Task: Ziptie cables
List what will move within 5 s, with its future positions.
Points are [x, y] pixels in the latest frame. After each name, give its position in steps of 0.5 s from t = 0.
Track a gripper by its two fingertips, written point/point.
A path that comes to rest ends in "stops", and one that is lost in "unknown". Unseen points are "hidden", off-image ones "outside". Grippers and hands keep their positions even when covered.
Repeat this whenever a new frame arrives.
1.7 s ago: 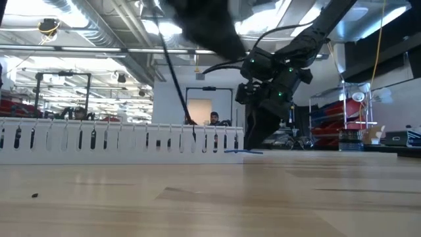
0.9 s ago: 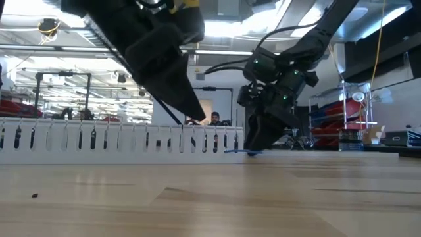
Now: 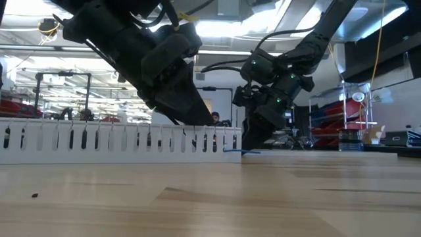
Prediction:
black cable: [126, 78] [137, 76] [135, 77] [135, 77] [134, 77] [139, 75] [149, 74] [155, 73] [162, 73] [168, 72] [168, 72]
robot's left gripper: [202, 128]/[210, 125] [200, 105]/[206, 97] [203, 111]/[211, 102] [206, 117]/[212, 110] [206, 124]/[209, 118] [207, 133]/[208, 129] [218, 123]/[226, 112] [214, 119]/[221, 116] [206, 123]/[216, 118] [218, 100]/[228, 98] [211, 105]/[227, 102]
robot's right gripper: [243, 166]/[240, 164] [240, 158]/[238, 157] [248, 149]/[245, 149] [249, 150]/[246, 149] [250, 149]/[246, 149] [249, 149]/[246, 149] [249, 149]/[246, 149] [248, 157]/[245, 156] stops

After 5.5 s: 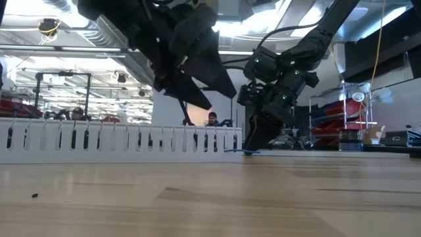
long white duct cover: [324, 154] [322, 154] [322, 154] [323, 153] [325, 147] [322, 140] [305, 133] [305, 139] [303, 143] [311, 142] [304, 142]
black cable: [170, 72] [151, 74] [140, 74] [138, 74] [134, 74] [132, 74] [132, 74] [132, 74] [130, 74] [131, 74] [126, 74]
robot's left gripper: [210, 108]/[233, 97] [196, 131]/[214, 127] [197, 151]/[212, 147] [197, 156]/[204, 158] [189, 160]/[192, 165] [191, 160]/[193, 164] [192, 160]/[194, 164] [192, 160]/[194, 163] [198, 156]/[200, 160] stops
robot's right gripper: [247, 157]/[244, 156] [246, 156]/[243, 156] [245, 155]/[242, 155] [250, 157]/[246, 158] [262, 143]/[254, 148] [264, 131]/[254, 136] [252, 117]/[241, 122] [251, 132]/[241, 129] [247, 137]/[238, 133] [246, 133]/[237, 134] [241, 136]/[232, 137]

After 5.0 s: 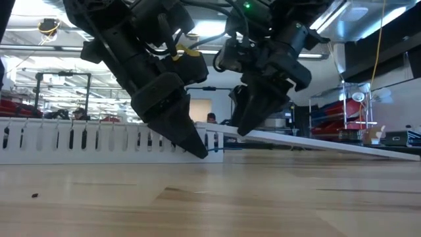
white slotted cable duct: [110, 142] [112, 141] [114, 134] [113, 133] [114, 130] [115, 133] [115, 141] stops
long white duct cover: [304, 142] [313, 139] [311, 125] [310, 124] [303, 114] [306, 124] [317, 148] [318, 153] [317, 153] [320, 141] [312, 119]
black cable: [126, 74] [125, 74] [105, 71] [111, 71] [118, 68] [122, 70] [128, 74] [130, 74] [130, 74] [135, 74] [137, 74]
robot's left gripper: [200, 155]/[202, 158] [195, 159]/[196, 163] [195, 159]/[195, 164] [193, 160]/[193, 165] [192, 160]/[194, 165] [192, 161]/[192, 167] [191, 162]/[193, 167] [191, 162]/[193, 167] [193, 160]/[196, 164] [205, 102]/[206, 99] [214, 79]/[214, 90]
robot's right gripper: [241, 136]/[232, 137] [249, 128]/[238, 132] [252, 115]/[241, 122] [247, 119]/[238, 123] [242, 117]/[235, 116] [253, 105]/[243, 108] [250, 117]/[245, 115] [260, 152]/[258, 151] [263, 159]/[263, 159] [274, 135]/[274, 135] [278, 93]/[278, 93]

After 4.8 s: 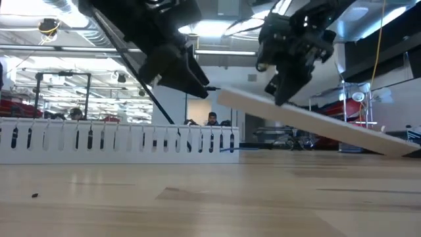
long white duct cover: [314, 122] [309, 113] [300, 110] [285, 108] [268, 96] [274, 90] [275, 90] [273, 91] [276, 86] [275, 87] [274, 96]
robot's left gripper: [208, 85]/[206, 97] [221, 75]/[222, 83] [226, 75]/[226, 75] [227, 75]/[227, 75] [222, 67]/[222, 66] [226, 62]/[226, 62] [226, 62]/[226, 62] [226, 62]/[226, 62] [227, 60]/[228, 59] [227, 61]/[229, 58] [222, 67]/[230, 58]
robot's right gripper: [277, 105]/[277, 105] [276, 88]/[276, 88] [271, 83]/[271, 83] [264, 60]/[259, 68] [248, 65]/[246, 60] [239, 59]/[235, 50] [238, 83]/[234, 71] [237, 82]/[238, 64] [233, 78]/[234, 62] [235, 79]/[235, 63] [234, 87]/[233, 71]

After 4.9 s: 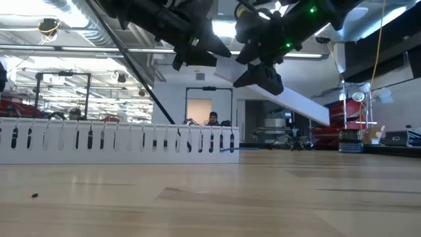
long white duct cover: [273, 92] [277, 113] [318, 123] [322, 129] [325, 135] [327, 134] [322, 134] [318, 137] [321, 139] stops
black cable: [137, 74] [137, 74] [137, 74] [135, 74] [133, 74] [131, 74] [130, 74] stops
robot's left gripper: [223, 67]/[230, 58] [218, 52]/[223, 45] [199, 93]/[200, 87] [207, 122]/[213, 115] [205, 127]/[211, 119] [212, 141]/[220, 139] stops
robot's right gripper: [234, 83]/[234, 67] [240, 102]/[235, 89] [265, 109]/[250, 108] [271, 129]/[255, 127] [274, 132]/[258, 128] [281, 128]/[263, 129] [269, 118]/[255, 126] [259, 128]/[247, 134] [258, 137]/[246, 145] [266, 113]/[252, 128] [260, 135]/[248, 144]

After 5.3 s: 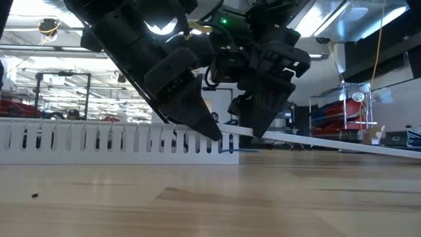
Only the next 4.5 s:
long white duct cover: [316, 142] [313, 142] [316, 138] [312, 139] [309, 140] stops
robot's left gripper: [215, 139]/[220, 139] [206, 128]/[211, 126] [199, 116]/[202, 113] [199, 142]/[201, 143] [202, 147]/[204, 148] [201, 136]/[205, 137] [199, 112]/[205, 109] [202, 116]/[213, 114] [199, 113]/[208, 112] [187, 101]/[194, 96]
robot's right gripper: [252, 136]/[242, 146] [248, 136]/[238, 145] [250, 133]/[239, 140] [249, 133]/[237, 139] [244, 138]/[233, 147] [242, 140]/[233, 149] [243, 140]/[233, 149] [246, 142]/[236, 151] [251, 147]/[239, 152] [253, 143]/[239, 146]

